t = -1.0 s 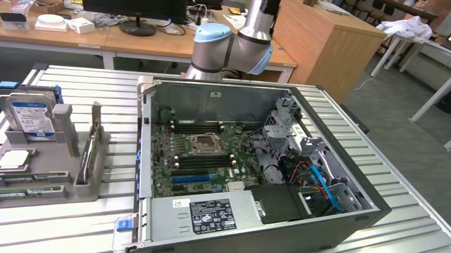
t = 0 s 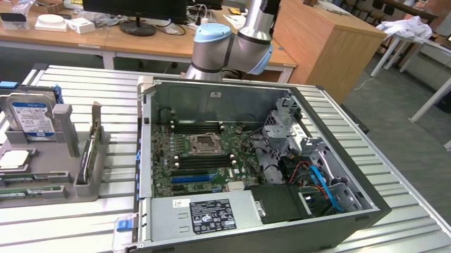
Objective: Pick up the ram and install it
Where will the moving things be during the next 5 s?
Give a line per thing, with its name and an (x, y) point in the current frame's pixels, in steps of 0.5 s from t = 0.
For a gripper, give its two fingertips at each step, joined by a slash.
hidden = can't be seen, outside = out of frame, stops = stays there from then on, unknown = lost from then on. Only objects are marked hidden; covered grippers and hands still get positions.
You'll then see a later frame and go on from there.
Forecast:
gripper: (267, 11)/(267, 11) (267, 12)/(267, 12) (265, 18)/(265, 18) (263, 24)/(263, 24) (261, 30)/(261, 30) (259, 35)/(259, 35) (257, 41)/(257, 41) (256, 46)/(256, 46) (254, 51)/(254, 51) (253, 56)/(253, 56) (251, 61)/(251, 61)

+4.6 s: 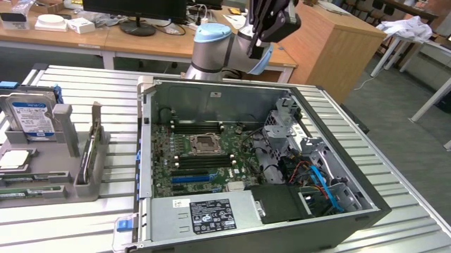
gripper: (252, 57)/(252, 57) (251, 62)/(251, 62) (249, 67)/(249, 67) (248, 71)/(248, 71) (247, 76)/(247, 76) (245, 80)/(245, 80) (244, 84)/(244, 84) (243, 88)/(243, 88) stops

